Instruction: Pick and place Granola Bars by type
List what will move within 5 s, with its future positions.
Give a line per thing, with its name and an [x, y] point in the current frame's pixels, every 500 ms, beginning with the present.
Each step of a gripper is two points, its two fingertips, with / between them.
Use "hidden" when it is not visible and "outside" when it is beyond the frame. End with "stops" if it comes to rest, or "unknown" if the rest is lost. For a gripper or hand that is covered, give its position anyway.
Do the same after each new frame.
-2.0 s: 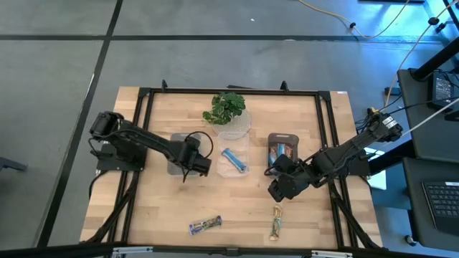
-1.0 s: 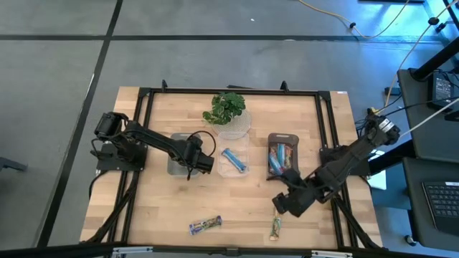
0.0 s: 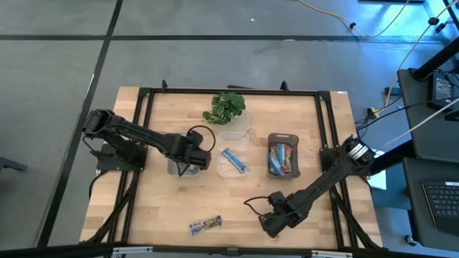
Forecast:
gold and green granola bar: hidden hidden hidden [278, 226] [274, 201] [267, 176] [253, 164] [241, 166] [235, 171] [236, 174] [237, 177]
robot's left gripper: [192, 147]/[199, 152] [205, 148]/[211, 154] [205, 149]/[211, 155] [205, 149]/[211, 155] [210, 150]/[216, 156] [228, 159]/[232, 167] [245, 162]/[247, 174] [245, 171]/[246, 183] [246, 173]/[245, 186] [245, 174]/[245, 186] [243, 178]/[243, 185]
robot's right gripper: [273, 222]/[285, 218] [273, 222]/[283, 219] [276, 221]/[281, 219] [277, 219]/[280, 217] [277, 213]/[280, 211] [265, 170]/[267, 167] [250, 164]/[251, 159] [239, 166]/[240, 160] [233, 173]/[233, 168] [234, 175]/[235, 169] [236, 177]/[236, 172]

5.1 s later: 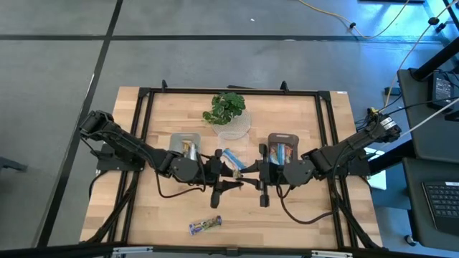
gold and green granola bar: [237, 178] [237, 179] hidden hidden hidden hidden hidden [185, 154] stops
robot's left gripper: [243, 178]/[243, 185] [243, 180]/[242, 185] [219, 163]/[221, 168] [193, 156]/[196, 159] [189, 162]/[192, 164] [188, 162]/[192, 164] [183, 160]/[192, 164] [188, 156]/[196, 162] [206, 185]/[207, 196] [208, 211]/[208, 221] [204, 222]/[204, 229]
robot's right gripper: [236, 177]/[236, 172] [238, 183]/[238, 174] [248, 184]/[248, 170] [241, 189]/[242, 175] [238, 191]/[239, 178] [238, 192]/[239, 178] [239, 194]/[239, 180] [237, 194]/[237, 181] [235, 193]/[237, 180] [244, 195]/[245, 182] [245, 196]/[246, 183]

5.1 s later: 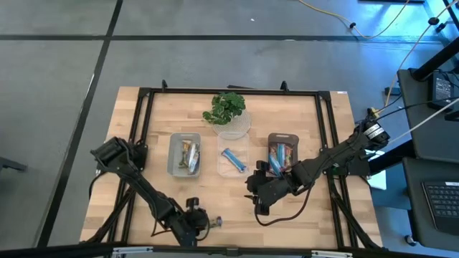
purple and green granola bar: [206, 225] [208, 216] [210, 216] [211, 221] stops
robot's left gripper: [204, 223]/[204, 229] [206, 213]/[206, 219] [209, 215]/[209, 221] [209, 214]/[209, 226] [210, 222]/[209, 236] [209, 219]/[209, 233] [209, 219]/[209, 233] [209, 220]/[209, 233] [208, 217]/[207, 227] [210, 218]/[209, 224] [212, 219]/[212, 226]

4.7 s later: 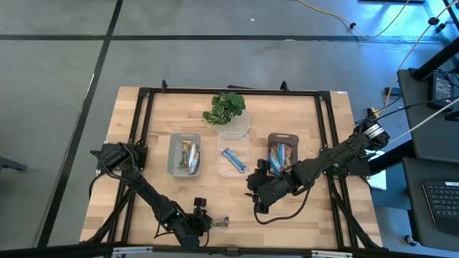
purple and green granola bar: [213, 223] [214, 223] [214, 223] [214, 223] [219, 210] [228, 189] [235, 161] [235, 157] [233, 160] stops
robot's left gripper: [211, 218]/[210, 225] [212, 220]/[211, 226] [212, 218]/[211, 231] [213, 220]/[212, 232] [214, 221]/[214, 226] [224, 193]/[225, 198] [235, 154]/[238, 157] [235, 157]/[237, 160] [235, 159]/[237, 163] [237, 153]/[241, 161] [219, 146]/[221, 156]
robot's right gripper: [246, 194]/[247, 181] [246, 194]/[247, 181] [246, 194]/[247, 181] [247, 193]/[248, 180] [247, 193]/[248, 181] [256, 186]/[259, 173] stops

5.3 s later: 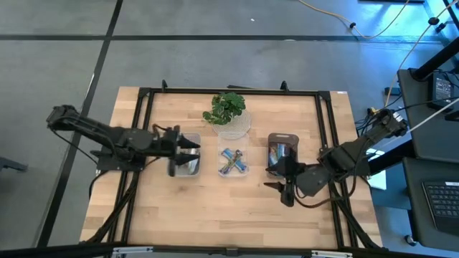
robot's left gripper: [201, 147]/[201, 156] [184, 144]/[182, 152] [177, 139]/[175, 147] [179, 143]/[178, 151] stops
robot's right gripper: [264, 183]/[266, 170] [263, 188]/[259, 175] [286, 171]/[282, 159] [297, 167]/[292, 156] [299, 166]/[294, 155] [295, 171]/[291, 159] stops

